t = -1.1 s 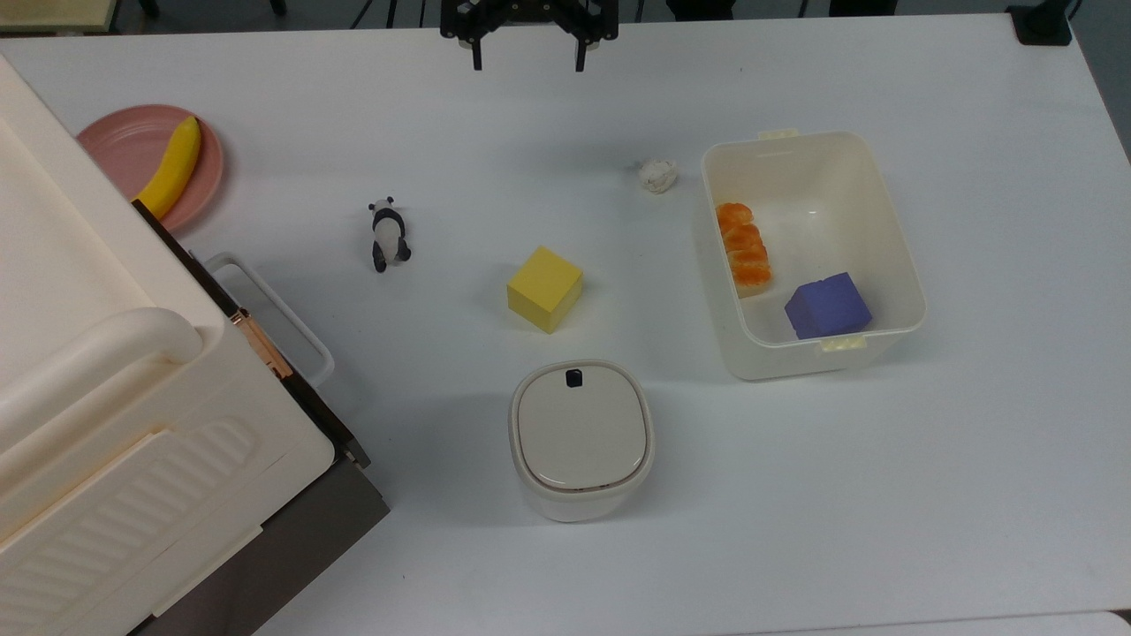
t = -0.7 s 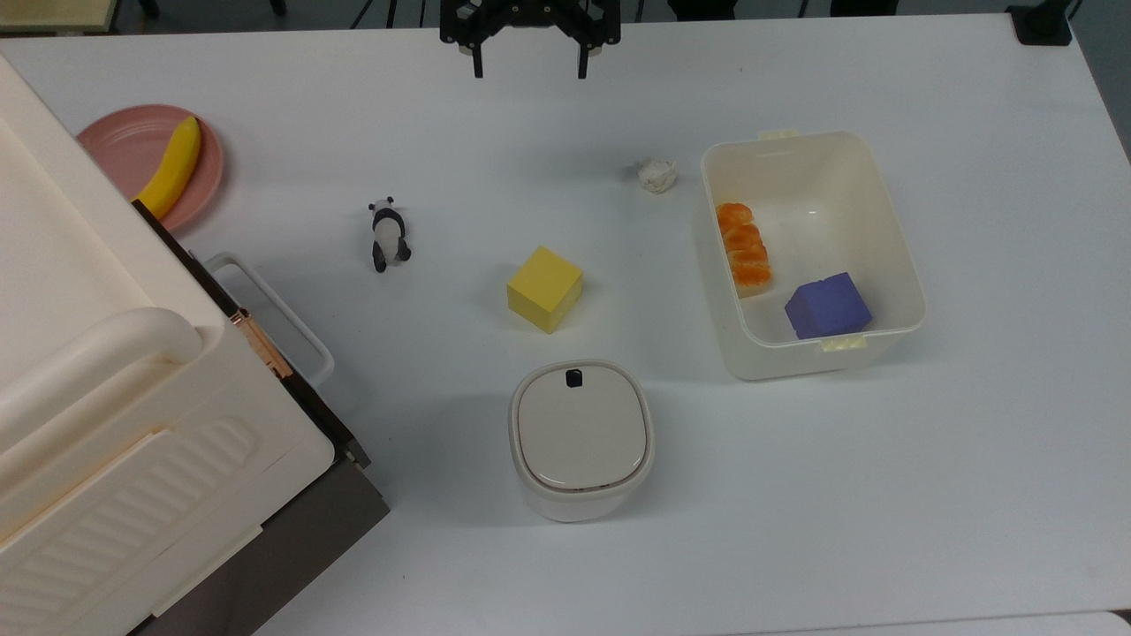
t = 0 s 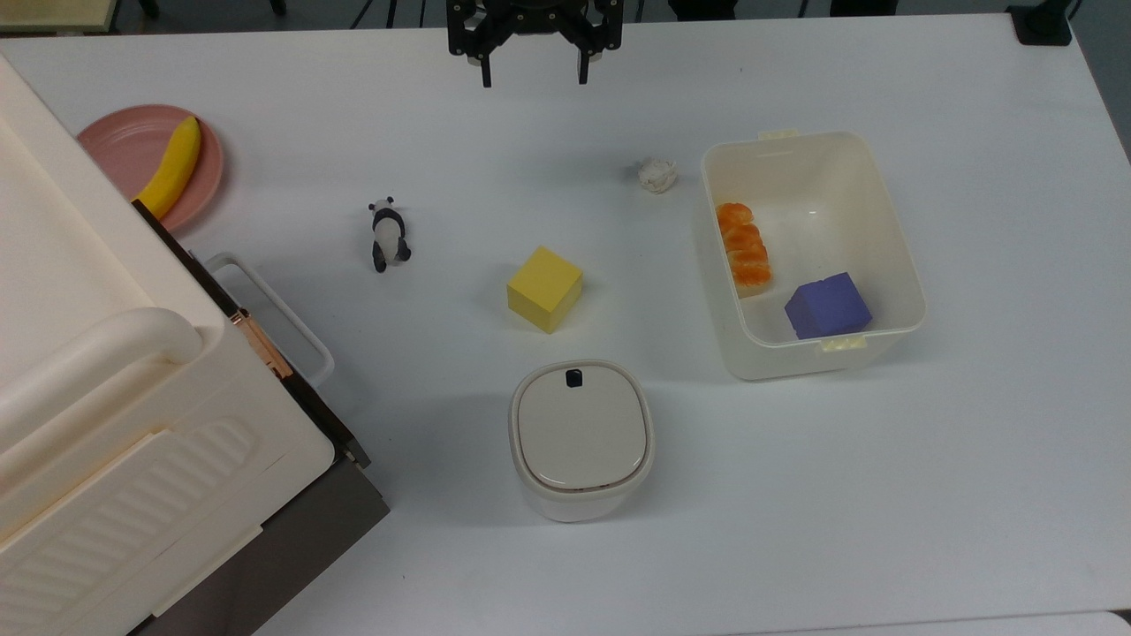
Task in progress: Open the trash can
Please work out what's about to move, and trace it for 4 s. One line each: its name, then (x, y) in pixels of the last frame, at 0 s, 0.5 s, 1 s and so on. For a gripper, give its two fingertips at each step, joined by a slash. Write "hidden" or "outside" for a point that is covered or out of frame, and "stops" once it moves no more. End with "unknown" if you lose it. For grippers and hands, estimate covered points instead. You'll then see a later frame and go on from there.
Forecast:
gripper: (494, 82)/(582, 80) (543, 110)/(556, 109) (562, 239)/(563, 239) (555, 354)/(556, 354) (560, 388)/(561, 388) (556, 373)/(560, 372) (495, 180)/(573, 178) (436, 61)/(535, 65) (437, 61)/(536, 67)

